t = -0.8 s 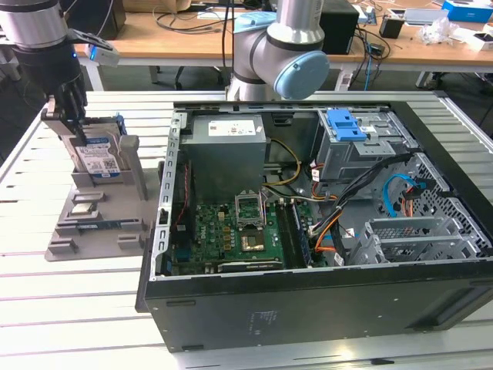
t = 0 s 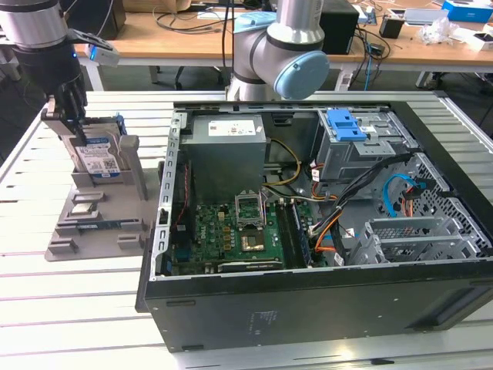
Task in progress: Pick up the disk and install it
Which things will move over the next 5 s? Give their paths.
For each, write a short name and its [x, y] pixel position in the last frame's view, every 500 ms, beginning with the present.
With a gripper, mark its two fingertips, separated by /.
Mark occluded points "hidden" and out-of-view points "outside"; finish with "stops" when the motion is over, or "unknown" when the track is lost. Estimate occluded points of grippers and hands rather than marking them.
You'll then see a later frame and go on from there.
hard disk in blue caddy: [98, 149] [97, 146] [95, 143] [94, 141] [93, 137] [92, 134] [91, 130] [89, 128] [88, 123] [86, 118] [85, 113]
gripper: [84, 136]/[80, 145] [83, 134]/[80, 144] [81, 129]/[78, 139] [80, 126]/[76, 136] [78, 123]/[75, 132] [77, 118]/[73, 128] [75, 114]/[71, 124] [74, 111]/[70, 121] [72, 107]/[68, 116] [70, 103]/[66, 112] [67, 96]/[63, 105]

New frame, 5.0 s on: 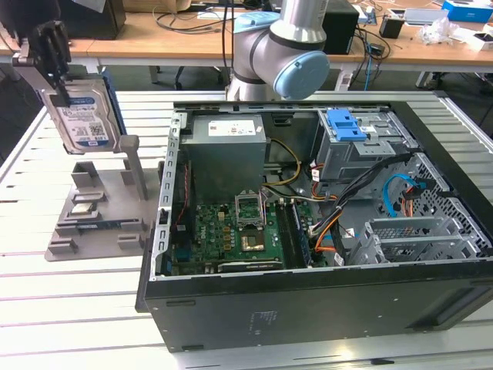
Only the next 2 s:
hard disk in blue caddy: [85, 113] [83, 109] [80, 101] [78, 95] [76, 89]
gripper: [67, 96]/[63, 105] [65, 90]/[61, 99] [62, 82]/[57, 92] [59, 75]/[54, 85] [57, 70]/[52, 79]

